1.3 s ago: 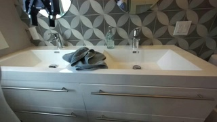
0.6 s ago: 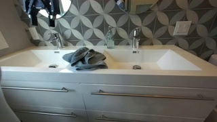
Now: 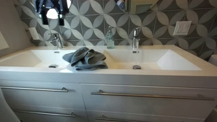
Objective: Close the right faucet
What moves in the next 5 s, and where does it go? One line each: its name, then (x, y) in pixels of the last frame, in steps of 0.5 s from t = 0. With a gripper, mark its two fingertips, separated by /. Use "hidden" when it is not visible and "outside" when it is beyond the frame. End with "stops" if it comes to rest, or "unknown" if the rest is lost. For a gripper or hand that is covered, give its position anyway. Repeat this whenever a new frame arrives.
gripper: (61, 25)/(47, 25) (93, 16)/(79, 16) (116, 9)/(103, 11) (119, 9)/(106, 10) (123, 9)/(110, 11) (133, 13)/(121, 14) (135, 18)/(130, 18) (136, 23)/(136, 23) (136, 27)/(136, 27) (137, 30)/(137, 30) (137, 30)/(137, 30)

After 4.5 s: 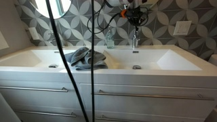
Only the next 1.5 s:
gripper: (137, 30)/(137, 30) (137, 30)/(137, 30) (134, 22)/(128, 22) (130, 12)/(118, 15)

